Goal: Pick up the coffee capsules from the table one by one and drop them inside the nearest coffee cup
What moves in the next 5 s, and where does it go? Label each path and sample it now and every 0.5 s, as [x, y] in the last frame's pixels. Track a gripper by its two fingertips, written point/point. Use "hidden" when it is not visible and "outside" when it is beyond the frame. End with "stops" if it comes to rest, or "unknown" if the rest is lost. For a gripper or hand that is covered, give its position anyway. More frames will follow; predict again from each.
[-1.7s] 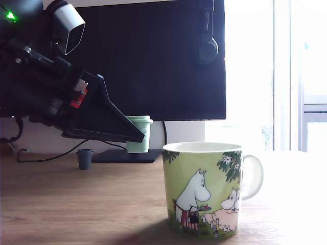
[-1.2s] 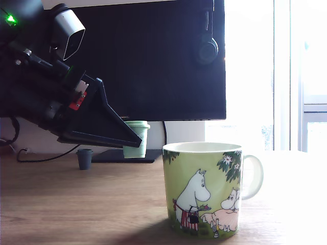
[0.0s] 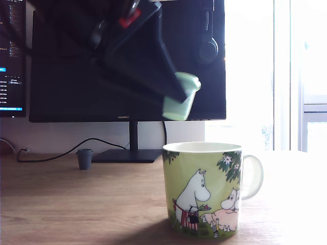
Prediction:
light green coffee capsule: [181, 96] [191, 105] [200, 115] [205, 116] [207, 115] hidden hidden hidden hidden hidden hidden
gripper: [179, 100]/[190, 94] [184, 93]/[196, 86] [195, 124]/[207, 121] [200, 122]/[212, 119] [204, 121]/[216, 118] [191, 127]/[218, 121] [194, 124]/[217, 119] [206, 60]/[210, 58] [150, 62]/[150, 62] [80, 82]/[80, 81] [49, 110]/[50, 110]

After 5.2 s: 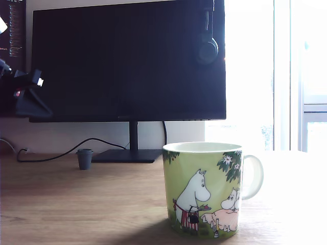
dark grey coffee capsule: [85, 159] [85, 159] [85, 159] [85, 159] [85, 159] hidden hidden hidden [86, 159] [90, 157] [93, 127]
gripper: [48, 112]/[48, 112] [36, 133]/[47, 131] [40, 137]/[67, 134] [47, 151]/[76, 150] [61, 155]/[89, 155] [71, 158]/[97, 158] [77, 165]/[102, 165] [79, 166]/[99, 166] [86, 166]/[93, 166] [92, 165]/[99, 165] [103, 122]/[110, 122]

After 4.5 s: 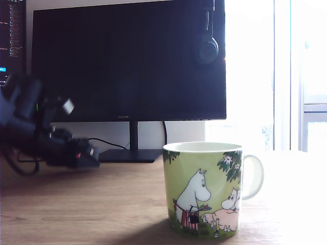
dark grey coffee capsule: [90, 157] [93, 127] [96, 97] [105, 71] [124, 60] [133, 63] [137, 68] [149, 72] [181, 72] [200, 104] [198, 127]
gripper: [92, 165]/[99, 165] [103, 122]/[110, 122] [99, 100]/[105, 98] [103, 85]/[109, 81] [132, 77]/[137, 69] [137, 84]/[142, 75] [135, 87]/[140, 79] [139, 87]/[146, 80] [181, 90]/[189, 84] [203, 128]/[213, 127] [192, 149]/[202, 151]

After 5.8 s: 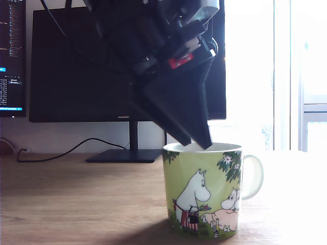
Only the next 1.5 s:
gripper: [193, 145]/[214, 147] [194, 140]/[225, 142] [208, 114]/[220, 112] [172, 83]/[173, 83]

